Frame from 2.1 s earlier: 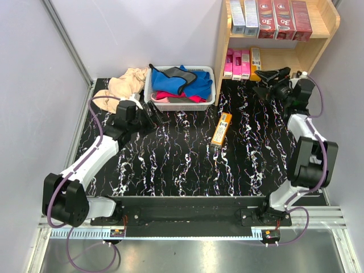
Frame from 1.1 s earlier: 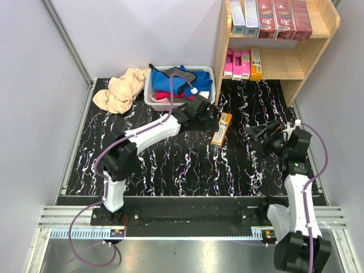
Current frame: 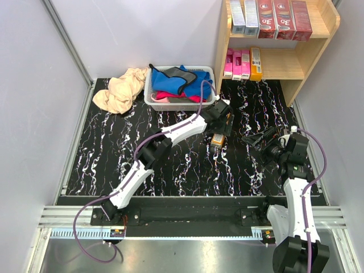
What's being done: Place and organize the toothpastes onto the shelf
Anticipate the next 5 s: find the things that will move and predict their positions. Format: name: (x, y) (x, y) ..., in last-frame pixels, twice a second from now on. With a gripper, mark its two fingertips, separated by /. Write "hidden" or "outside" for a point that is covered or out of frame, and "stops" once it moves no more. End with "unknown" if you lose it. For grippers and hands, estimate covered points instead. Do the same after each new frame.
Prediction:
orange toothpaste box: (221, 130) (221, 126) (210, 116) (185, 111) (170, 108) (169, 108) (168, 109) (167, 109) (167, 111) (172, 115) (199, 107)
robot's left gripper: (214, 131)/(228, 134) (215, 133)/(223, 135) (213, 112)/(222, 112) (180, 120)/(186, 115) (170, 111)/(173, 105) (169, 112)/(173, 106) (168, 113)/(172, 107) (167, 114)/(171, 108) (168, 116)/(174, 108) (161, 117)/(172, 107) (151, 118)/(165, 109)
robot's right gripper: (243, 138)/(250, 151) (243, 139)/(250, 152) (246, 130)/(254, 143) (222, 125)/(234, 135) (182, 140)/(199, 141) (174, 132)/(189, 132) (168, 126)/(179, 126) (167, 126)/(177, 126) (167, 126)/(175, 125) (173, 126)/(180, 126) (204, 116)/(208, 119)

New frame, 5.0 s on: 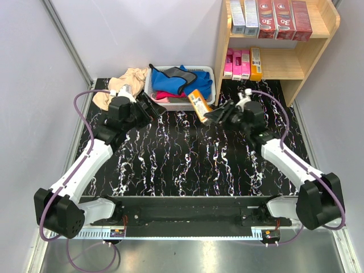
orange toothpaste box: (200, 106) (243, 88) (265, 78) (272, 69) (276, 67) (272, 67) (266, 64) stops
robot's left gripper: (151, 118)/(165, 109) (152, 120)/(166, 111) (152, 121)/(166, 111) (153, 121)/(166, 112) (153, 124)/(167, 115) (153, 124)/(167, 115) (153, 125)/(167, 116) (154, 125)/(167, 116) (153, 125)/(167, 116) (150, 130)/(165, 123) (139, 135)/(156, 131)
robot's right gripper: (206, 115)/(210, 118) (251, 99)/(249, 103) (273, 91)/(270, 95) (279, 79)/(276, 83) (282, 75)/(280, 80) (275, 74)/(274, 80) (266, 72)/(265, 79) (265, 71)/(263, 85) (264, 75)/(263, 89) (252, 87)/(259, 99) (245, 135)/(257, 146)

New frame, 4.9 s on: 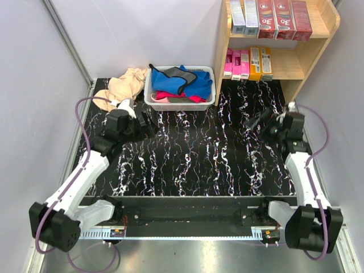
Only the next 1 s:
robot's left gripper: (141, 133)/(158, 128) (136, 145)/(154, 141) (137, 144)/(154, 140)
robot's right gripper: (245, 123)/(257, 134) (247, 140)/(260, 151) (249, 141)/(262, 152)

